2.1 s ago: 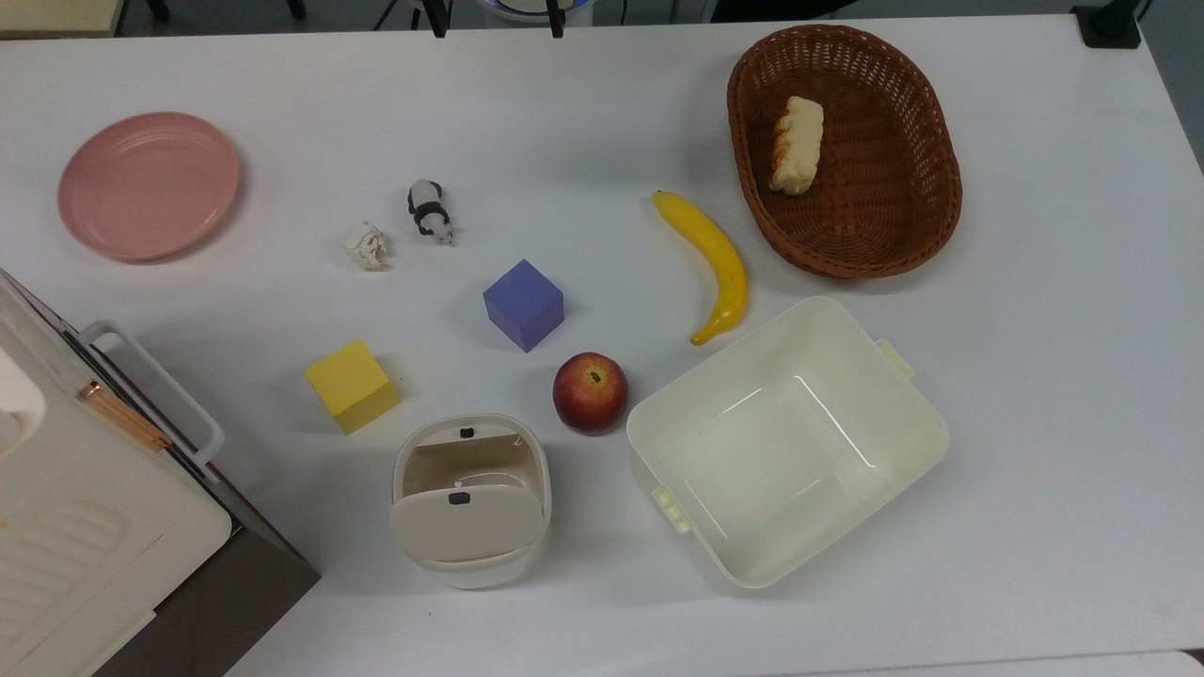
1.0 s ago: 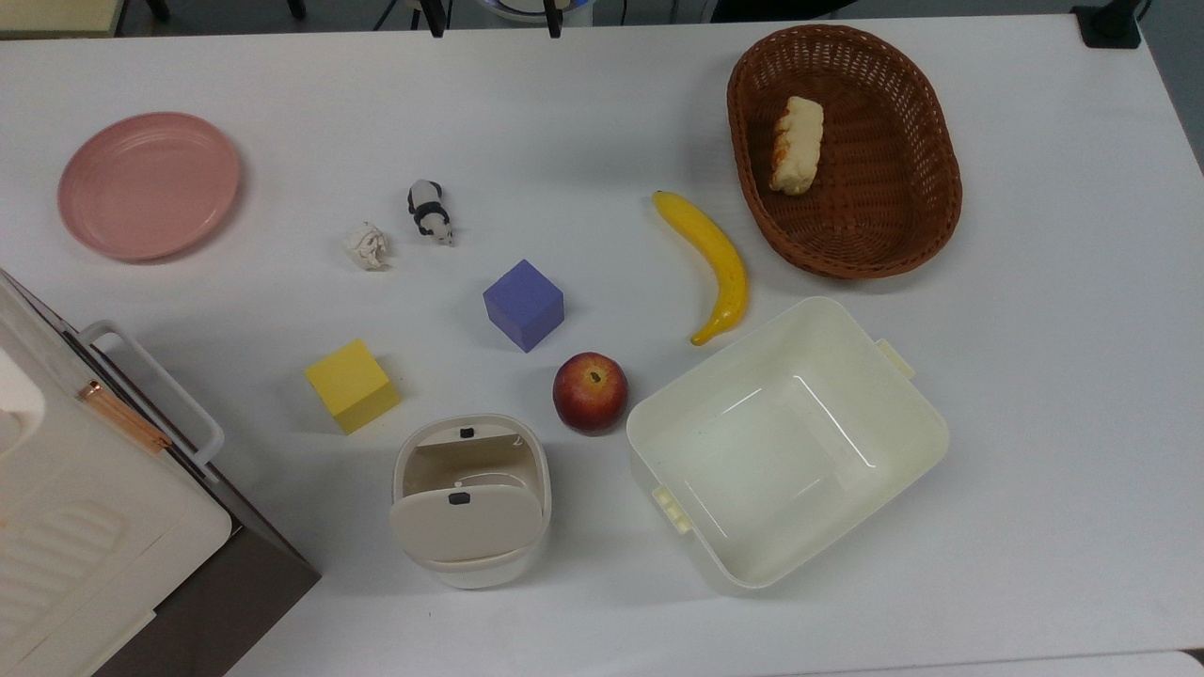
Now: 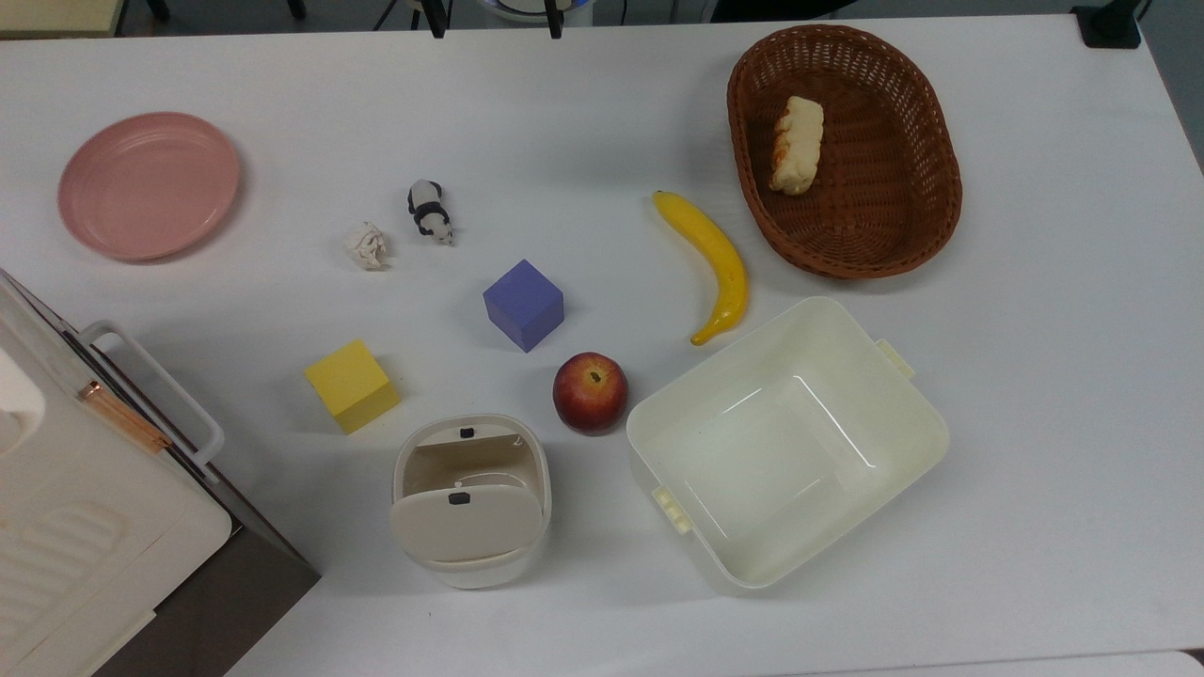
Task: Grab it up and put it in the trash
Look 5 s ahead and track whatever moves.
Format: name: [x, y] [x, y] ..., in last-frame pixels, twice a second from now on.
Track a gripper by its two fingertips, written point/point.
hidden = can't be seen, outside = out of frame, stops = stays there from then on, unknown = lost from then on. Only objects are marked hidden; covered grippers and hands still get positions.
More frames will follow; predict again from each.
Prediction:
gripper: [444, 30]/[551, 30] [445, 31]/[551, 30] [482, 52]/[586, 49] [409, 103]/[506, 118] [346, 145]/[420, 182] [328, 185]/[393, 227] [324, 211]/[387, 254] [326, 222]/[390, 264] [331, 231]/[394, 273] [338, 242]/[398, 280] [363, 263]/[377, 271]

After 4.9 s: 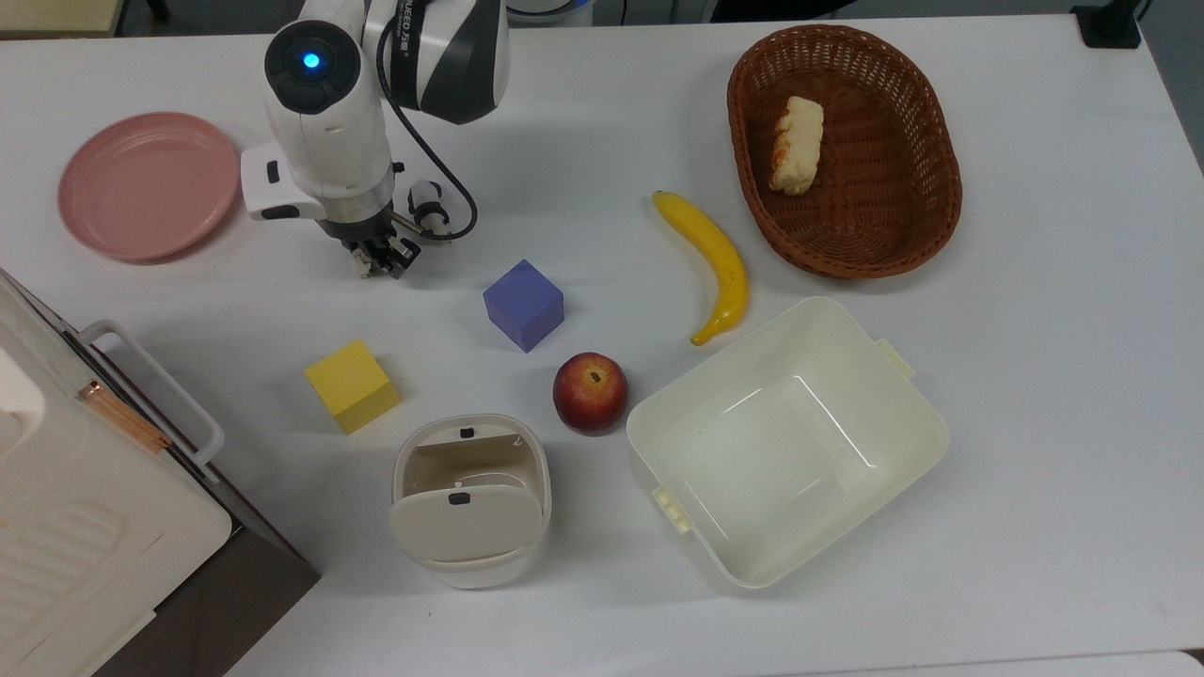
crumpled white paper ball: [365, 254] [352, 273] [335, 314] [374, 386] [416, 427] [447, 442] [472, 470] [484, 487] stops
gripper: [362, 261]/[379, 272] [348, 277]/[362, 287] [331, 318]/[347, 329] [371, 392]/[390, 401] [409, 453]/[429, 461] [445, 463]/[465, 470] [441, 465]/[479, 476] [416, 445]/[507, 471] [406, 400]/[502, 426] [421, 232]/[524, 252] [472, 89]/[575, 93]

